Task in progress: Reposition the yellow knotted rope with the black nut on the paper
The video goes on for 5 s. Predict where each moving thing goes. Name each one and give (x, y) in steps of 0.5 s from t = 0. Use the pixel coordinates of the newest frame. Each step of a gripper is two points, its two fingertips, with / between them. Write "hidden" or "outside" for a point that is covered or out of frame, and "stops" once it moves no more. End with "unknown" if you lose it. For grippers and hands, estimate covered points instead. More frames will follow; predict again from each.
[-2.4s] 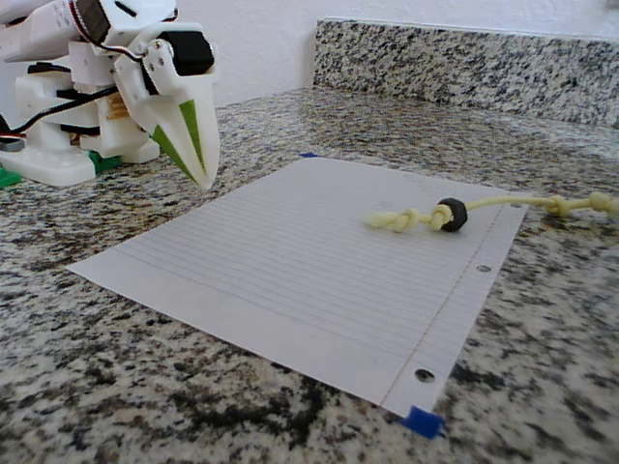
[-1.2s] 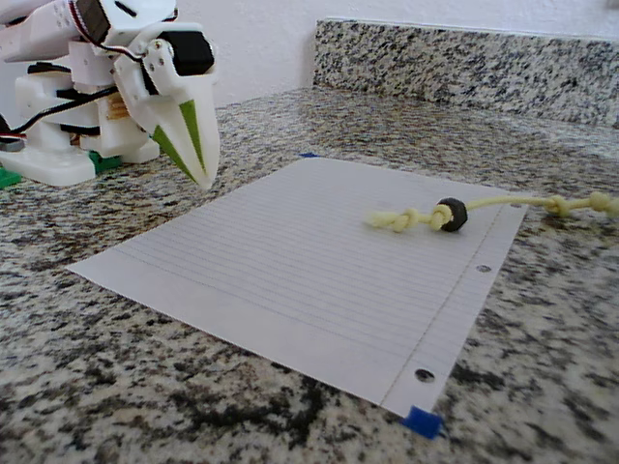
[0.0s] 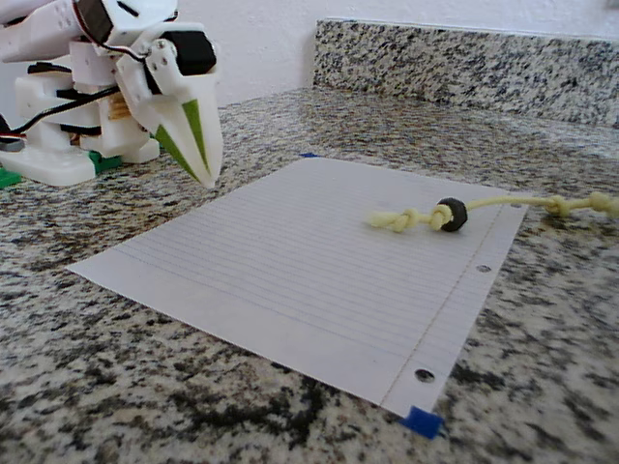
yellow knotted rope with black nut: (490, 208) (490, 208) (490, 208) (490, 208) (490, 208) (490, 208) (490, 208) (491, 208) (491, 209) (497, 193) (510, 153)
white gripper with green tape: (208, 188)/(215, 186) (234, 139)/(243, 136) (273, 105)/(283, 101) (362, 126)/(370, 121) (409, 155)/(414, 147) (418, 185)/(421, 175) (409, 210)/(413, 197) (408, 225)/(411, 211) (410, 234)/(414, 221) (412, 199)/(421, 183) (415, 100)/(436, 75)

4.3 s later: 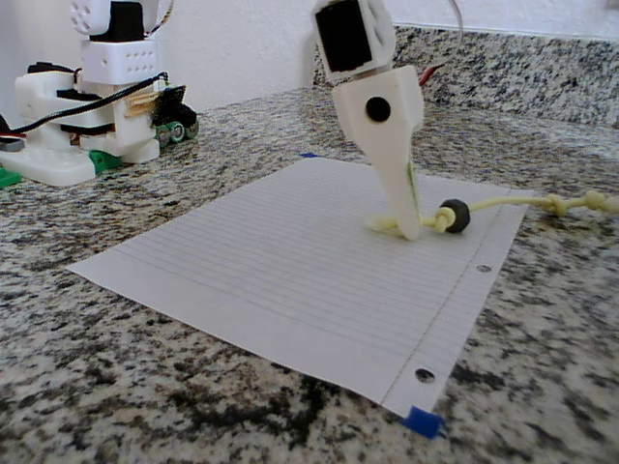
yellow knotted rope with black nut: (491, 209) (505, 169) (465, 134) (211, 120) (158, 139) (240, 180) (307, 212) (314, 208) (321, 204) (325, 203) (321, 215)
white gripper with green tape: (411, 239)/(415, 226) (414, 139)/(430, 118) (416, 60)/(442, 32) outside outside outside (320, 119)/(333, 97) (328, 117)/(341, 96) (337, 114)/(349, 96) (344, 112)/(358, 91) (345, 111)/(372, 74)

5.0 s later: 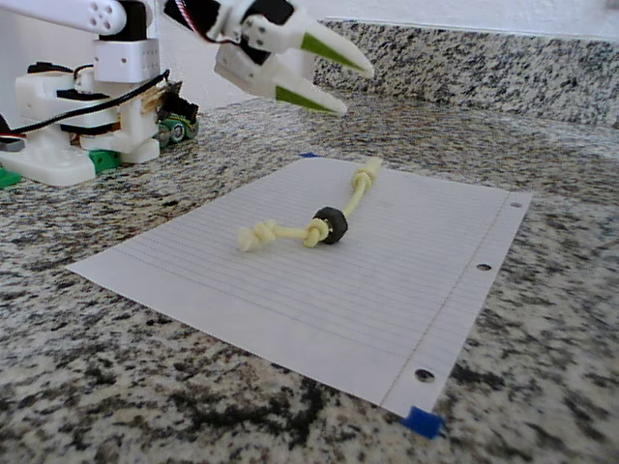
yellow knotted rope with black nut: (321, 215) (321, 215) (321, 215) (321, 215) (321, 215) (322, 215) (324, 216) (304, 205) (250, 177) (198, 152) (151, 136)
white gripper with green tape: (345, 111)/(372, 74) (313, 152)/(342, 130) (281, 193)/(311, 185) (250, 234)/(280, 241) (258, 236)/(286, 245) (264, 238)/(289, 248) (261, 238)/(280, 248) (259, 239)/(274, 247) outside outside outside

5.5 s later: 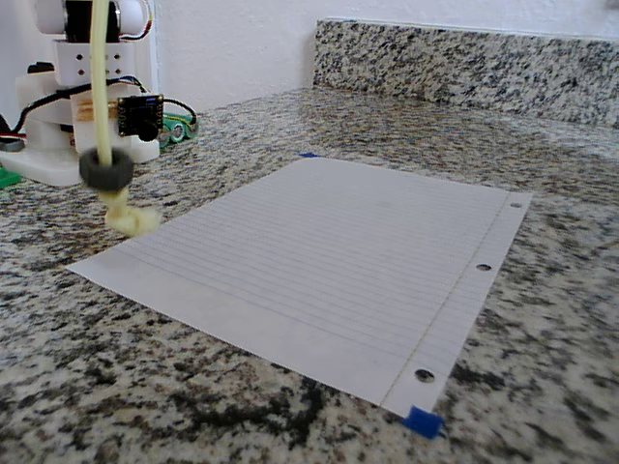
yellow knotted rope with black nut: (103, 121) (159, 151) (214, 182) (269, 213) (272, 214) (276, 215) stops
white gripper with green tape: outside outside outside (343, 92)/(324, 108) (340, 100)/(321, 116) (336, 107)/(319, 124) (333, 115)/(316, 132) (345, 95)/(339, 94) (323, 82)/(327, 74) (289, 109)/(296, 101) (254, 146)/(260, 140)

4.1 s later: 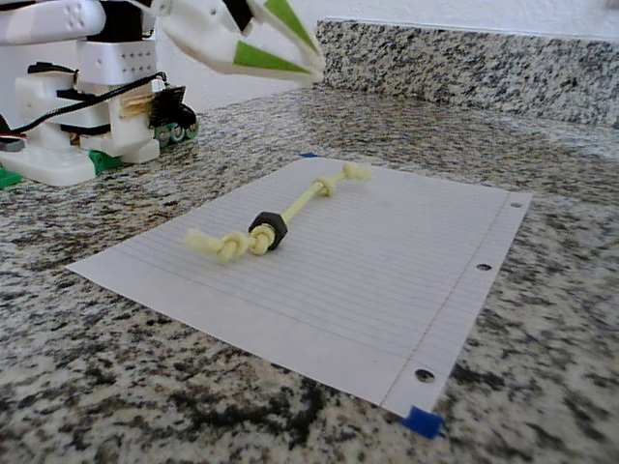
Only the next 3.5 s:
white gripper with green tape: (318, 79)/(324, 70) (282, 116)/(288, 109) (246, 153)/(253, 148) (218, 183)/(224, 179) stops

